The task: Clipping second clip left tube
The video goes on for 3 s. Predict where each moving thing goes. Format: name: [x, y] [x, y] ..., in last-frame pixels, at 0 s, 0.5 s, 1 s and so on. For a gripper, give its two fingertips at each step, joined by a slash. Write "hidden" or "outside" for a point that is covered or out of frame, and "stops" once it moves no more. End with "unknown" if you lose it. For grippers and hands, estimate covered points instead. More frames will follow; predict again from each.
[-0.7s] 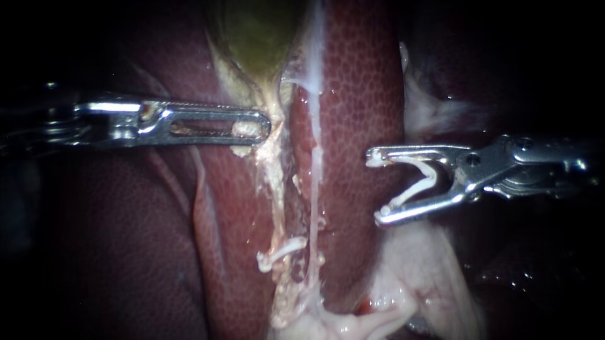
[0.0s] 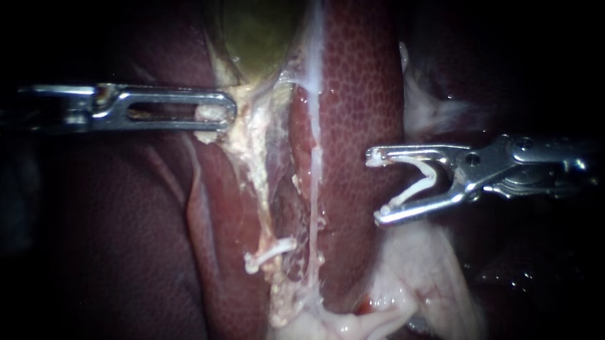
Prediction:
white clip (second): [406, 182] [378, 193] [350, 204] [314, 214] [272, 225] [259, 243] [244, 251]
white clip (first): [269, 254] [263, 253] [256, 252] [253, 252] [251, 252] [247, 255] [244, 254]
cream-colored duct: [260, 184] [251, 183] [241, 181] [237, 181] stops
left gripper: [235, 110]/[232, 116] [224, 105]/[220, 111] [213, 99]/[209, 106] [209, 98]/[205, 105] [210, 100]/[206, 106] stops
right gripper: [367, 156]/[375, 220] [341, 167]/[348, 230] [315, 178]/[321, 241] [283, 189]/[285, 250] [248, 200]/[244, 259] [229, 221]/[234, 279] [212, 230]/[221, 285]

